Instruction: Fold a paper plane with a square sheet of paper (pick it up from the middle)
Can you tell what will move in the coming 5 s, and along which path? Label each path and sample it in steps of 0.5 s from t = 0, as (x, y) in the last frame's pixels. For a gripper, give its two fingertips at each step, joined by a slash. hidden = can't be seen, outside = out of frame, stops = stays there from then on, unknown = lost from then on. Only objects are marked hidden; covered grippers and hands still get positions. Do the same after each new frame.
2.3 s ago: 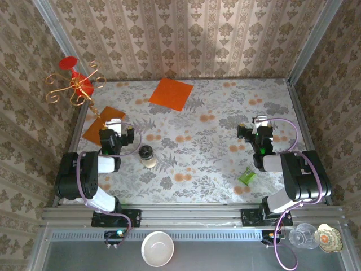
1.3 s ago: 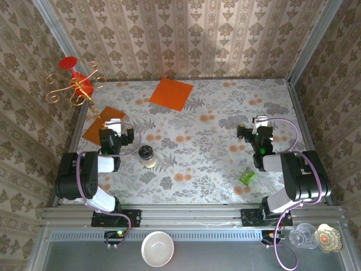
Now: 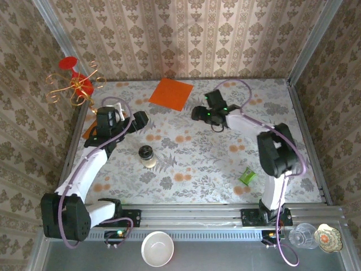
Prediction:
orange square paper: (171, 94) (171, 94) (171, 94) (172, 94) (183, 111) (203, 145) (203, 145) (203, 144) (202, 143) (199, 142) (196, 141)
robot's left gripper: (130, 122)/(145, 116) (142, 119)/(155, 113) (145, 119)/(158, 113) (146, 119)/(158, 113) (151, 118)/(163, 112) (173, 125)/(185, 122) (191, 143)/(199, 141) (187, 142)/(191, 141) (188, 143)/(190, 143) (187, 143)/(193, 139) (187, 142)/(197, 135)
robot's right gripper: (196, 115)/(210, 118) (175, 106)/(181, 108) (173, 103)/(179, 104) (176, 106)/(182, 108) (189, 123)/(196, 124) (213, 156)/(222, 157) (220, 143)/(226, 146) (216, 144)/(221, 146) (212, 143)/(217, 145) (208, 143)/(213, 145) (204, 143)/(208, 145)

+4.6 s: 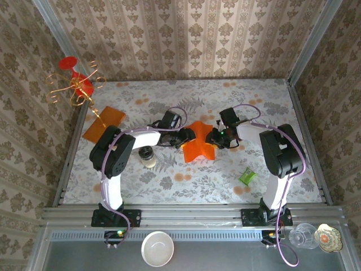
orange square paper: (199, 142) (196, 141) (193, 145) (197, 122) (197, 122) (198, 123) (200, 126) (196, 138) (194, 148) (194, 152) (192, 152)
robot's left gripper: (187, 143)/(194, 138) (186, 142)/(197, 135) (187, 143)/(191, 141) (195, 121)/(198, 119) (197, 120)/(199, 118) (195, 121)/(197, 119) (185, 127)/(192, 121) (172, 129)/(183, 120) (177, 140)/(188, 134) (183, 152)/(192, 149) (183, 153)/(192, 152)
robot's right gripper: (207, 143)/(212, 145) (201, 143)/(206, 145) (202, 145)/(207, 148) (206, 125)/(213, 132) (204, 122)/(207, 126) (205, 124)/(206, 126) (210, 127)/(211, 127) (203, 125)/(203, 125) (199, 141)/(199, 141) (202, 154)/(202, 154) (198, 152)/(199, 152)

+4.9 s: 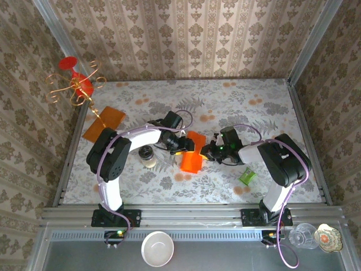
robot's left gripper: (184, 153)/(193, 151) (182, 154)/(189, 153) (182, 154)/(188, 154) (182, 155)/(189, 155) (182, 155)/(189, 156) (182, 155)/(189, 156) (182, 155)/(189, 156) (181, 156)/(189, 156) (179, 144)/(187, 142) (192, 148)/(193, 147) (190, 151)/(190, 151)
robot's right gripper: (200, 153)/(200, 153) (197, 151)/(199, 153) (214, 147)/(217, 149) (216, 149)/(219, 152) (215, 150)/(218, 153) (209, 154)/(211, 155) (197, 151)/(198, 151) (195, 153)/(196, 154) stops

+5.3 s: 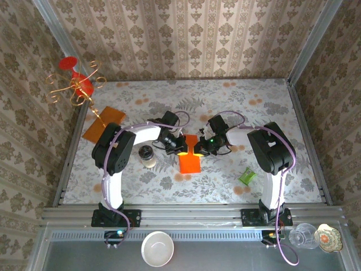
glass shaker with black lid: (148, 157) (148, 157) (148, 157) (148, 157) (148, 157) (148, 157) (148, 157) (148, 157) (148, 157) (147, 158) (142, 161)
robot's left gripper: (186, 153)/(187, 153) (174, 146)/(175, 146) (187, 148)/(187, 148) (174, 140)/(175, 140) (186, 143)/(187, 142) (172, 133)/(173, 133) (185, 140)/(185, 140) (175, 124)/(175, 124) (188, 147)/(188, 146) (186, 156)/(186, 156) (180, 151)/(180, 151)

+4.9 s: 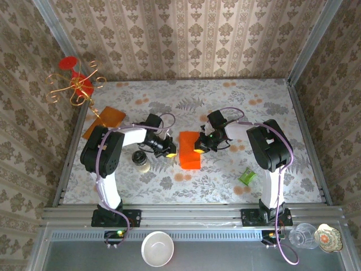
robot's left gripper: (177, 155)/(177, 155) (189, 156)/(190, 156) (179, 161)/(180, 161) (188, 160)/(188, 160) (183, 169)/(183, 169) (182, 166)/(186, 165) (183, 150)/(189, 148) (186, 148)/(190, 146) (190, 149)/(194, 147) stops
robot's right gripper: (197, 151)/(197, 151) (197, 151)/(197, 151) (197, 151)/(197, 151) (197, 150)/(197, 150) (197, 150)/(197, 150) (200, 148)/(202, 149) (207, 146)/(214, 150) (213, 159)/(218, 162) (213, 155)/(218, 160) (205, 160)/(210, 164) (201, 161)/(204, 163)

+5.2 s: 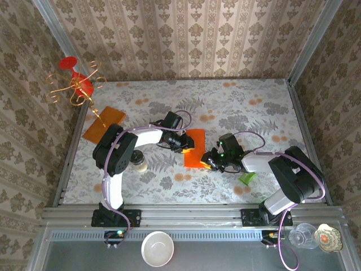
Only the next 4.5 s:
robot's left gripper: (190, 150)/(194, 148) (191, 148)/(194, 146) (191, 145)/(192, 145) (189, 148)/(190, 147) (188, 139)/(190, 138) (187, 144)/(188, 144) stops
robot's right gripper: (201, 160)/(204, 163) (204, 160)/(205, 160) (205, 159)/(206, 159) (195, 154)/(195, 154) (191, 151)/(192, 151) stops

